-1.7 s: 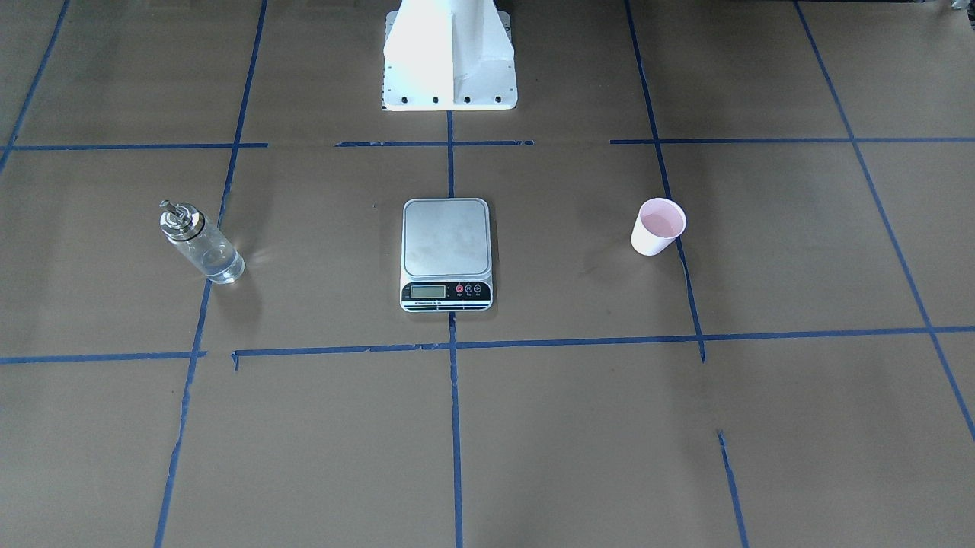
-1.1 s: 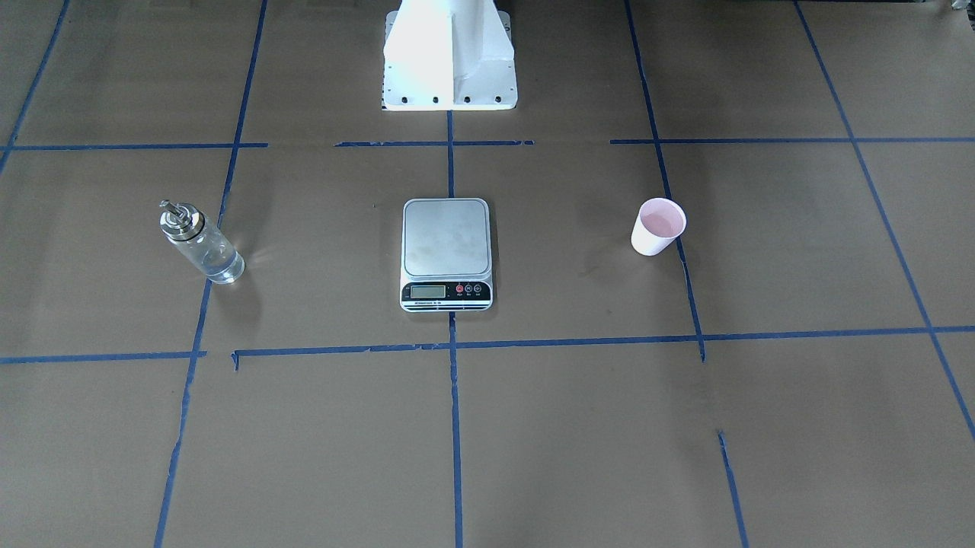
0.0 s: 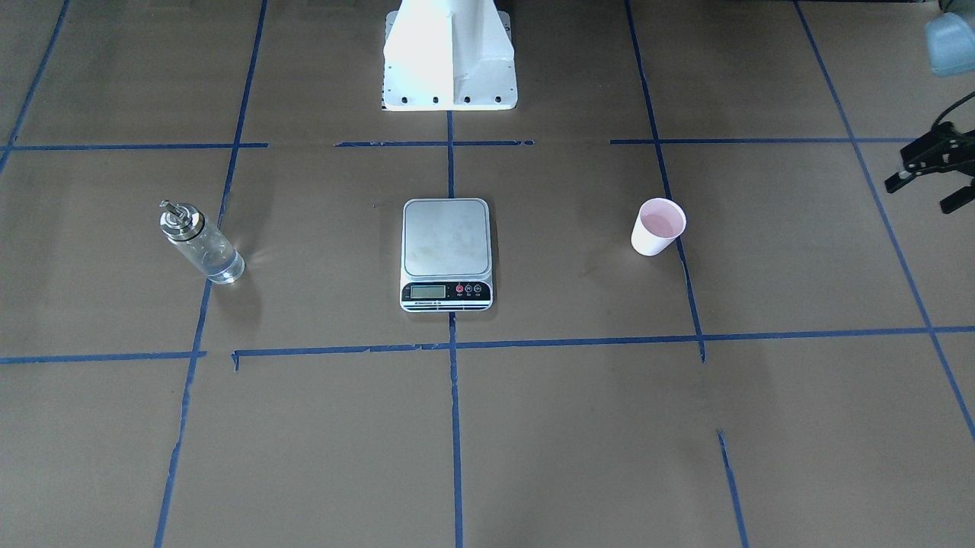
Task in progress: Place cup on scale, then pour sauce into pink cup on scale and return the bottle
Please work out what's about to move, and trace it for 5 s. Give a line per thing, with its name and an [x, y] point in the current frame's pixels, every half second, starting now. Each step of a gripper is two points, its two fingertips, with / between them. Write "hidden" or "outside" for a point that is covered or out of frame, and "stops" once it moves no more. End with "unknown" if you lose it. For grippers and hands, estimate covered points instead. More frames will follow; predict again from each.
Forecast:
pink cup: [658, 227] [658, 227] [658, 227] [657, 226] [653, 223] [648, 220] [603, 218] [528, 217] [453, 215] [434, 216] [437, 217]
robot's left gripper: [942, 208]/[890, 188] [796, 208]/[748, 194] [722, 210]/[678, 203] [713, 216]/[669, 212] [705, 220]/[663, 216] [677, 221]/[661, 219] [611, 222]/[609, 222] [476, 206]/[474, 207] [452, 209]/[450, 209] [460, 213]/[458, 214] [462, 214]/[460, 215]
robot's right gripper: outside outside outside outside outside outside outside outside [18, 180]/outside [66, 166]/[9, 195] [121, 154]/[69, 183]

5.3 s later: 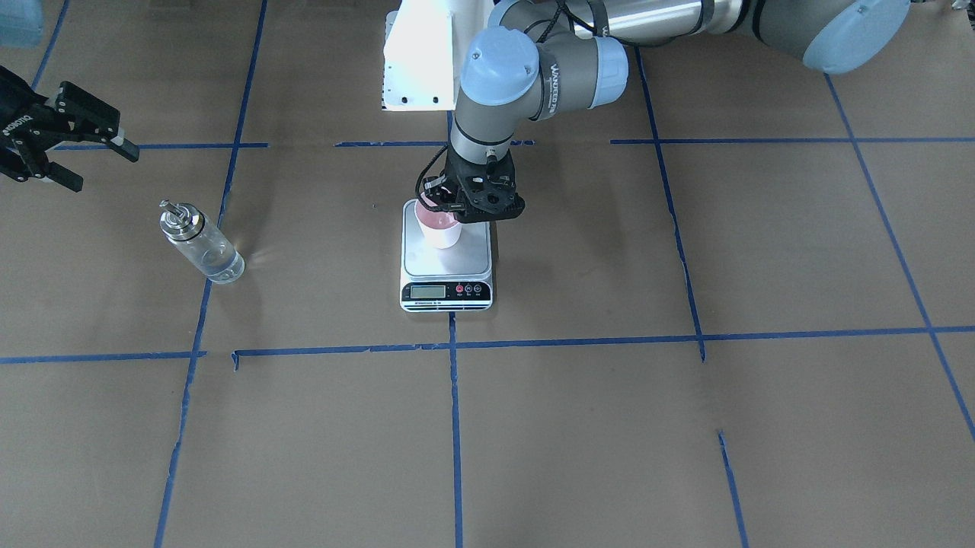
robot's left gripper: [462, 214]/[458, 214] [477, 214]/[442, 215] [602, 247]/[555, 244] [807, 294]/[751, 287] [853, 298]/[795, 290] [870, 301]/[809, 291] [883, 301]/[821, 292] [895, 302]/[832, 292] stops
robot's right gripper: [137, 157]/[85, 185] [170, 161]/[115, 187] [211, 164]/[155, 181] [240, 184]/[184, 192] [229, 198]/[174, 204] [228, 209]/[172, 213] [238, 213]/[185, 220] [230, 220]/[176, 231] [240, 227]/[184, 237] [243, 230]/[186, 240] [244, 238]/[185, 247]

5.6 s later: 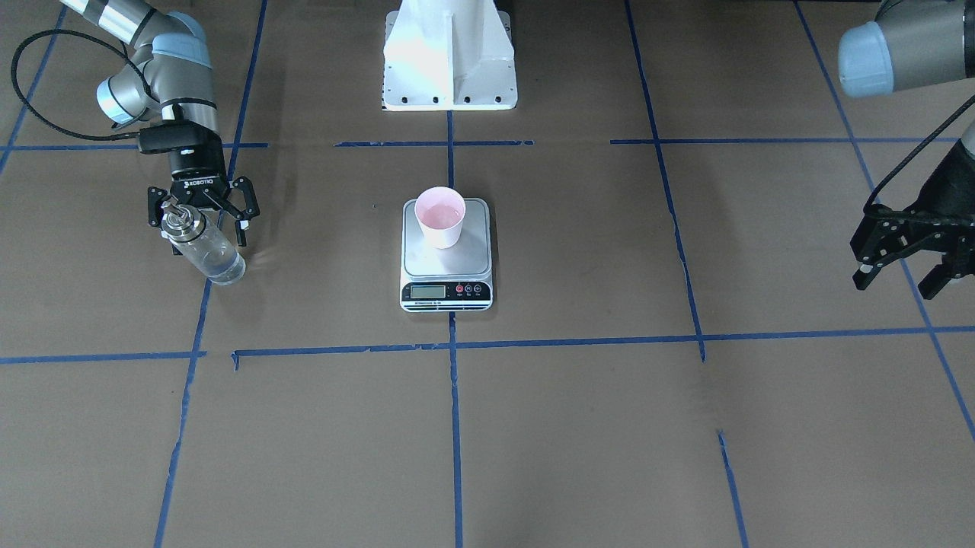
clear glass bottle with metal spout: [203, 244] [207, 243] [212, 242] [232, 231] [252, 221] [273, 213] [293, 211] [306, 213] [319, 216] [328, 217] [332, 215]
robot's right gripper: [240, 247]/[181, 255] [241, 262]/[184, 269] [240, 264]/[199, 270] [270, 247]/[232, 259] [291, 236]/[252, 250] [304, 232]/[263, 244] [321, 233]/[278, 243] [331, 236]/[287, 242] [341, 239]/[302, 242] [340, 245]/[309, 245] [339, 244]/[317, 241]

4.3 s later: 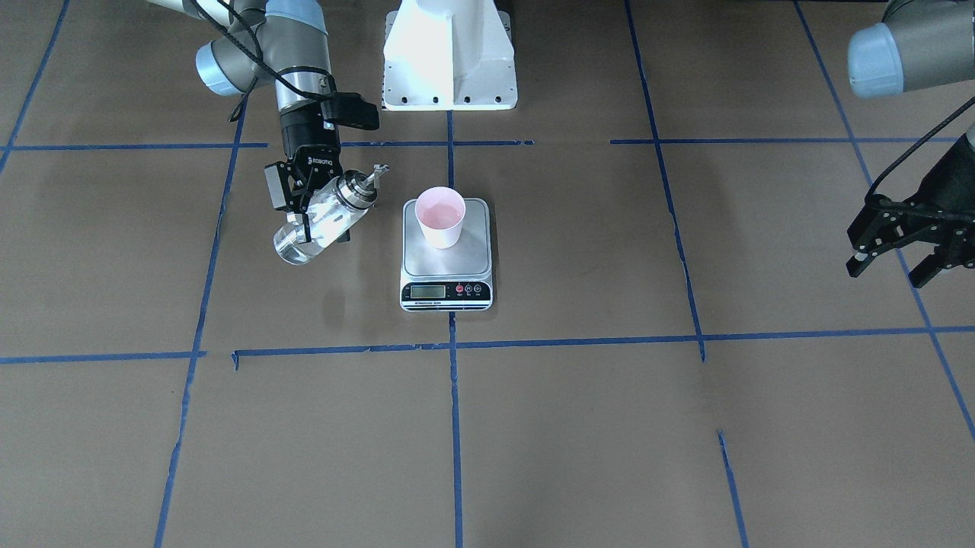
robot's left gripper: [912, 282]/[853, 272] [912, 282]/[852, 271] [912, 281]/[852, 270] [913, 280]/[852, 269] [917, 278]/[857, 267] [927, 278]/[865, 266] [960, 275]/[896, 262] stops
robot's right gripper: [342, 243]/[308, 244] [338, 246]/[311, 245] [342, 240]/[325, 235] [338, 239]/[327, 231] stops

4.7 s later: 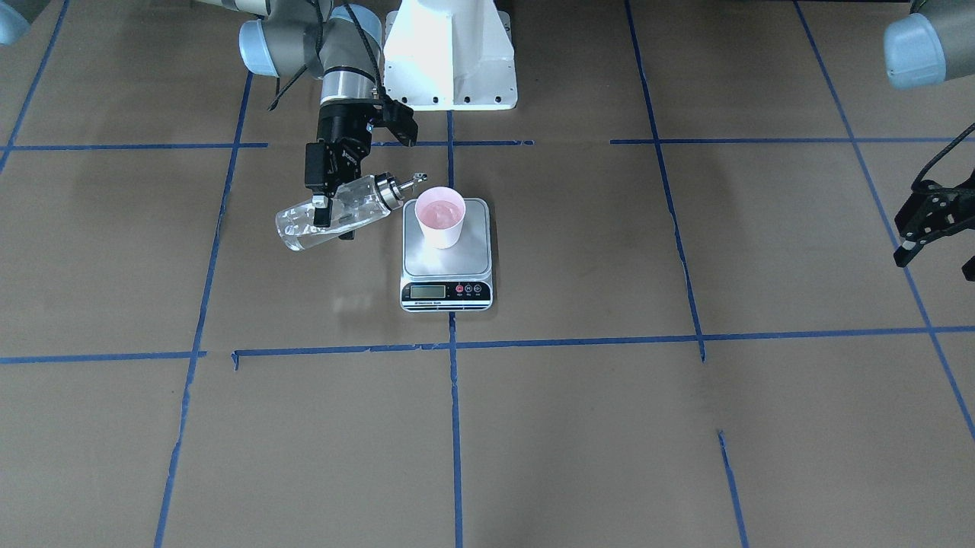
clear glass bottle with metal spout: [341, 212] [325, 208] [309, 205] [291, 205] [257, 220] [232, 230] [219, 233] [216, 233] stops
robot's left gripper: [966, 275]/[901, 262] [968, 274]/[903, 261] [969, 274]/[903, 260] [970, 272]/[904, 259] outside/[909, 258] outside/[914, 255] outside/[916, 254] outside/[916, 254] outside/[918, 254] outside/[929, 253] outside/[937, 252]
robot's right gripper: [345, 239]/[324, 229] [369, 231]/[332, 227] [369, 220]/[326, 224] [316, 228]/[274, 233] [283, 244]/[244, 247] [253, 257]/[214, 257] [244, 260]/[203, 259] [236, 262]/[196, 261] [233, 262]/[193, 261] stops

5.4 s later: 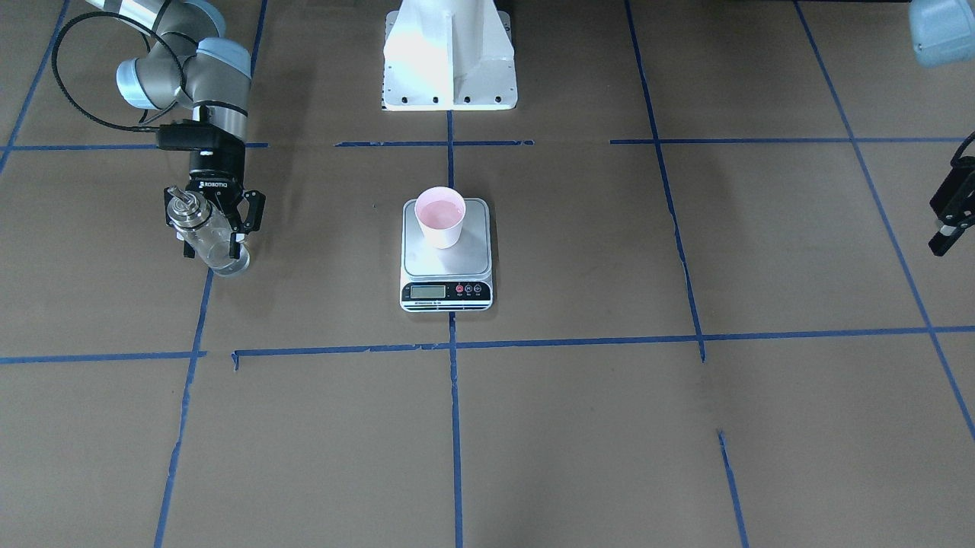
robot's left gripper: outside/[938, 251] outside/[938, 252] outside/[938, 252] outside/[940, 252] outside/[950, 251] outside/[957, 249] outside/[959, 249] outside/[958, 250] outside/[950, 249] outside/[948, 251] outside/[941, 268]
robot's right gripper: [232, 260]/[192, 259] [234, 258]/[193, 257] [245, 249]/[188, 248] [252, 237]/[195, 237] [252, 216]/[197, 219] [231, 196]/[177, 202] [177, 193]/[123, 201] [137, 207]/[85, 215] [98, 246]/[43, 250] [86, 303]/[27, 306] [43, 353]/outside

